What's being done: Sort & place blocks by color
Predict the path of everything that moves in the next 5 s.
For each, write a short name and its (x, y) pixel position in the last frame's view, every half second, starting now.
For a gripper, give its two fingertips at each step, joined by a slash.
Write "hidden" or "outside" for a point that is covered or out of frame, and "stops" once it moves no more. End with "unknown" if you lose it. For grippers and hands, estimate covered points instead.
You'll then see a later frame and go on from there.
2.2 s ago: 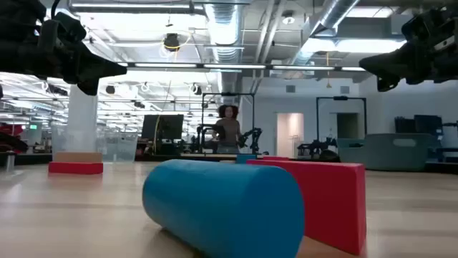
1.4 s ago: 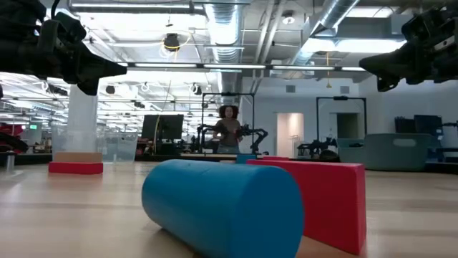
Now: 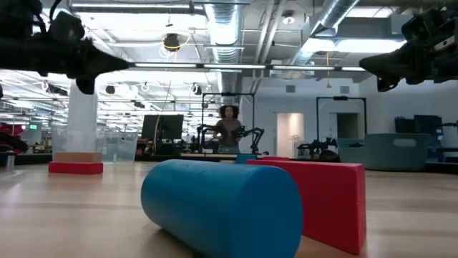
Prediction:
robot's left gripper: (129, 65)/(129, 65) (121, 67)/(121, 66) (133, 72)/(133, 72) (142, 66)/(144, 61) (143, 63)/(147, 53) (169, 75)/(174, 66) (222, 113)/(232, 107) (248, 135)/(259, 131) (243, 153)/(259, 151) (241, 156)/(253, 155) (247, 154)/(249, 154)
robot's right gripper: (364, 63)/(361, 66) (357, 68)/(355, 70) (345, 87)/(345, 91) (303, 65)/(304, 67) (256, 70)/(256, 71) (285, 68)/(286, 70) (322, 68)/(327, 70) (347, 81)/(362, 89) (349, 81)/(364, 90) (348, 80)/(363, 89) (348, 72)/(363, 83)

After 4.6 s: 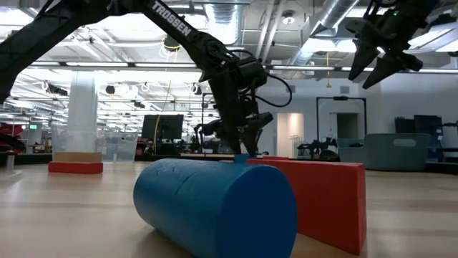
blue rectangular block: (245, 160) (247, 160) (249, 160) (251, 160) (251, 160) (251, 160) (250, 154) (251, 153) (241, 145) (212, 115) (132, 72)
robot's left gripper: (241, 156)/(252, 156) (247, 155)/(248, 155) (250, 149)/(259, 148) (250, 152)/(261, 151) (244, 158)/(252, 159) (249, 157)/(253, 157) (237, 154)/(242, 153) (243, 152)/(250, 151) (243, 149)/(250, 147) (201, 109)/(206, 107) (126, 68)/(127, 62)
robot's right gripper: (348, 80)/(363, 89) (348, 69)/(364, 81) (349, 66)/(365, 79) (349, 66)/(365, 78) (349, 65)/(364, 77) (349, 64)/(363, 77) (349, 63)/(361, 75) (345, 59)/(355, 72) (346, 56)/(355, 69) (334, 51)/(344, 64) (306, 48)/(317, 65)

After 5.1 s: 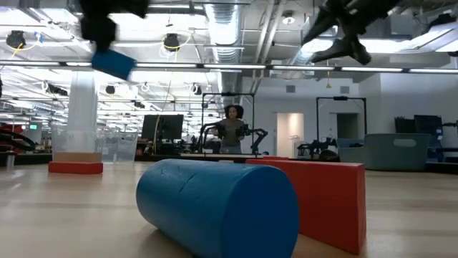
robot's left gripper: (100, 60)/(99, 52) outside outside outside outside (41, 39)/(18, 10) (184, 29)/(191, 2) (275, 34)/(290, 7) (347, 50)/(372, 29) (453, 94)/outside outside
robot's right gripper: (298, 44)/(310, 62) (266, 32)/(278, 56) (236, 25)/(251, 51) (242, 31)/(259, 52) (242, 29)/(258, 50) (292, 27)/(310, 51) (342, 0)/(353, 23) outside/(370, 15) outside/(388, 14) outside/(397, 19) outside/(397, 19)

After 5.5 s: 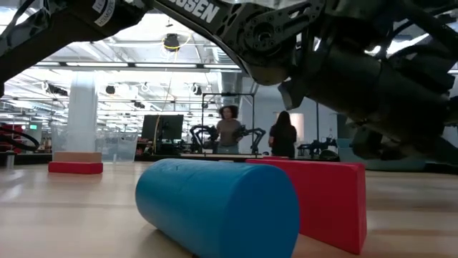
small blue block: hidden hidden hidden hidden hidden hidden hidden hidden hidden (365, 76) (347, 16)
robot's left gripper: outside outside outside outside outside outside outside outside (445, 97)/outside (360, 73)/(374, 70) (333, 13)/(345, 5)
robot's right gripper: (395, 2)/(397, 23) (395, 2)/(397, 23) (394, 2)/(396, 23) (394, 3)/(397, 24) (395, 3)/(397, 24) (397, 1)/(399, 23) (399, 0)/(402, 23) (399, 0)/(402, 23) outside/(398, 19) (396, 4)/(403, 26) outside/(399, 20)

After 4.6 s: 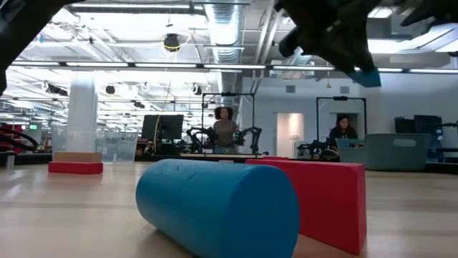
small blue block: (365, 76) (342, 1) hidden hidden hidden hidden hidden hidden hidden hidden hidden
robot's left gripper: (355, 69)/(368, 67) outside outside outside outside outside outside outside outside outside outside
robot's right gripper: (396, 2)/(403, 26) outside/(394, 4) outside outside outside outside outside outside outside outside outside

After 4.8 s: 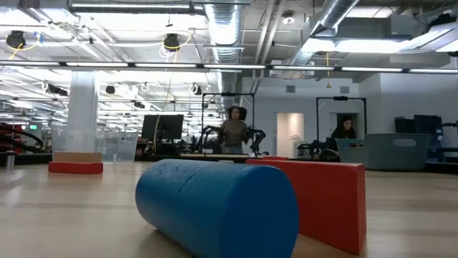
robot's left gripper: outside outside outside outside outside outside outside (33, 24)/outside outside (242, 58)/(177, 23) (237, 152)/(148, 161)
robot's right gripper: outside outside outside outside (279, 22)/(284, 32) (295, 28)/(301, 40) (304, 26)/(309, 39) (320, 43)/(325, 56) outside/(329, 18) outside outside

